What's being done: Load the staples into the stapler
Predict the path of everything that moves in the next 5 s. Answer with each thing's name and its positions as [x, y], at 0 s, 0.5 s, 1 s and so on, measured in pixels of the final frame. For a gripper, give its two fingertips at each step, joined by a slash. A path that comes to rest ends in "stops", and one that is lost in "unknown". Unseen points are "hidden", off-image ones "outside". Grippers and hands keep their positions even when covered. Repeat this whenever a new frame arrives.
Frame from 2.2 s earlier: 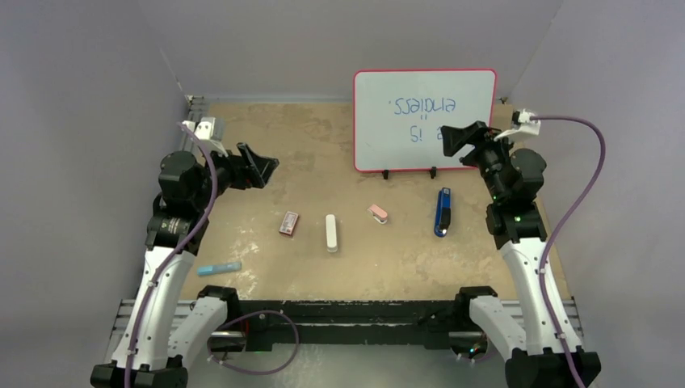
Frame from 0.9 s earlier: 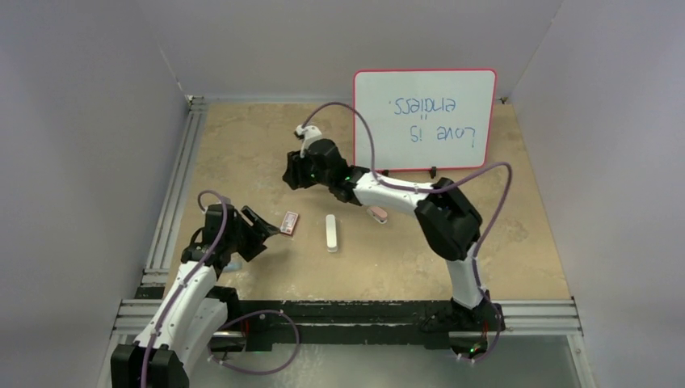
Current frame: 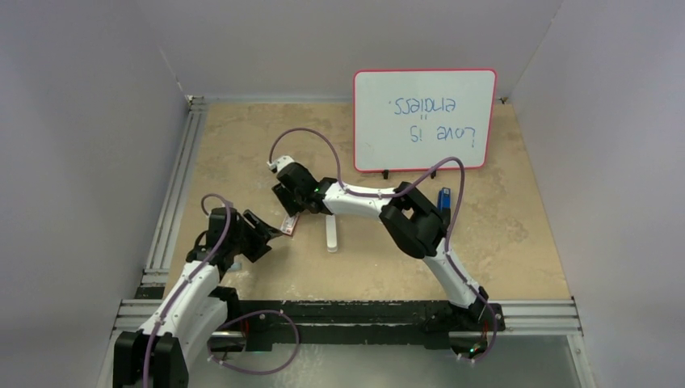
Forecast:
red and white staple box sleeve: [289, 223] [289, 226] [293, 223] [300, 216] stops
robot's left gripper: [271, 245]/[280, 232] [276, 245]/[284, 234] [281, 235]/[285, 229] [288, 218]/[294, 211] [279, 216]/[288, 204] [275, 223]/[285, 210] [285, 222]/[292, 214] [290, 220]/[294, 216] [289, 217]/[292, 213] [291, 216]/[294, 212] [295, 214]/[298, 211]
robot's right gripper: [289, 207]/[302, 198] [302, 215]/[306, 212] [305, 218]/[306, 217] [302, 200]/[310, 192] [303, 214]/[302, 195] [303, 223]/[298, 209] stops

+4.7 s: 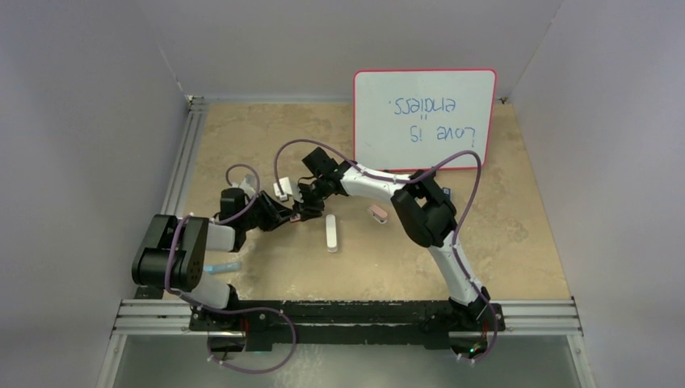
grey tray of staples: hidden hidden [309, 211] [309, 212] [304, 214] [301, 215] [303, 215] [306, 214] [309, 213] [318, 205] [322, 202]
robot's left gripper: [293, 215]/[295, 212] [296, 215]/[298, 212] [295, 216]/[300, 211] [293, 217]/[298, 212] [292, 218]/[298, 212] [290, 219]/[298, 210] [288, 221]/[295, 213] [288, 221]/[294, 214] [291, 222]/[292, 221] [288, 222]/[290, 220] [275, 224]/[285, 212]
robot's right gripper: [300, 220]/[297, 211] [298, 222]/[295, 209] [313, 199]/[314, 182] [303, 174]/[314, 163] [309, 204]/[322, 196] [306, 207]/[319, 199] [313, 207]/[318, 205] [314, 208]/[314, 208] [321, 204]/[321, 204] [333, 195]/[333, 195] [329, 177]/[336, 175]

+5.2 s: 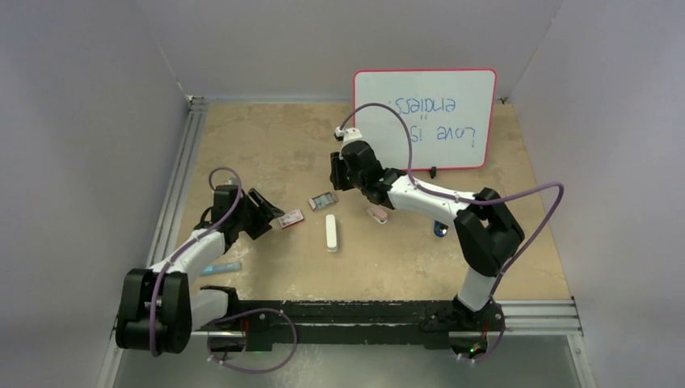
red and white staple box sleeve: [291, 219] [292, 218] [292, 217] [297, 203] [300, 196] stops
robot's left gripper: [271, 225]/[282, 213] [286, 234]/[295, 227] [291, 225]/[298, 220] [299, 205]/[305, 200] [297, 202]/[307, 195] [287, 209]/[299, 200] [282, 227]/[297, 215] [287, 236]/[301, 224] [294, 238]/[306, 227] [310, 238]/[318, 230] [317, 235]/[321, 231]
robot's right gripper: [332, 177]/[339, 175] [344, 179]/[345, 178] [345, 180]/[358, 178] [346, 186]/[359, 185] [345, 192]/[361, 192] [326, 239]/[346, 235] [325, 244]/[339, 242] [325, 242]/[340, 240] [328, 242]/[337, 241] [329, 233]/[337, 233] [327, 233]/[334, 234]

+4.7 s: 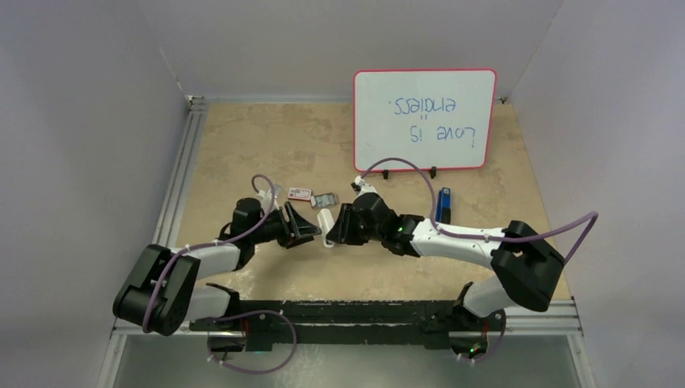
robot's left gripper: [314, 236]/[320, 230] [318, 235]/[322, 231] [319, 236]/[322, 234] [321, 239]/[322, 238] [323, 248]/[324, 247] stops
robot's right gripper: [328, 235]/[336, 236] [327, 233]/[333, 234] [325, 232]/[332, 233] [329, 233]/[336, 233] [343, 207]/[350, 208] [335, 195]/[342, 195] [329, 192]/[339, 192] [326, 199]/[349, 201] [323, 221]/[337, 221] [318, 224]/[331, 223] [319, 225]/[324, 225]

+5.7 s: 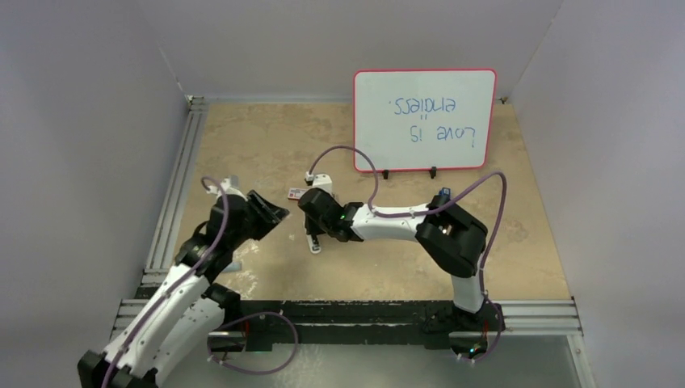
white stapler: [310, 226] [294, 225] stops
small pink stapler: hidden [378, 214] [378, 214] hidden [378, 214] [378, 214] [374, 217] [350, 228] [351, 228] [351, 228] hidden
robot's left gripper: [278, 218]/[286, 211] [239, 202]/[248, 193] [237, 204]/[248, 196] [248, 204]/[261, 197] [308, 202]/[319, 202] [324, 207]/[333, 207] [329, 214]/[339, 214] [323, 216]/[335, 214] [313, 216]/[326, 213] [315, 221]/[326, 218] [319, 225]/[329, 222]
robot's right gripper: [308, 224]/[313, 223] [290, 225]/[295, 224] [285, 226]/[297, 223] [295, 211]/[313, 207] [364, 197]/[387, 200] [367, 214]/[385, 210] [368, 213]/[376, 212] [345, 224]/[353, 223] [340, 221]/[357, 220] [348, 228]/[357, 227] [345, 230]/[354, 228]

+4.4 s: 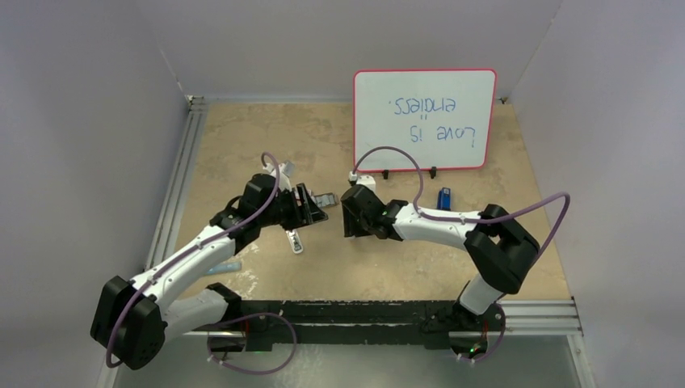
small pink stapler: [351, 228] hidden [352, 222] [347, 218] [342, 214] [343, 218] [348, 224] [355, 228] [360, 230] stops
robot's left gripper: [313, 220]/[326, 216] [318, 224]/[329, 221] [323, 226]/[331, 224] [332, 229]/[340, 226] [338, 226]/[341, 225] [341, 225]/[342, 225] [342, 235]/[343, 234] [351, 245]/[352, 245] stops
robot's right gripper: [347, 229]/[360, 227] [344, 229]/[355, 228] [347, 230]/[353, 229] [345, 221]/[350, 222] [342, 219]/[347, 220] [347, 218]/[352, 220] [359, 216]/[364, 217] [364, 214]/[369, 215] [359, 210]/[369, 212] [358, 218]/[375, 221] [353, 225]/[365, 227]

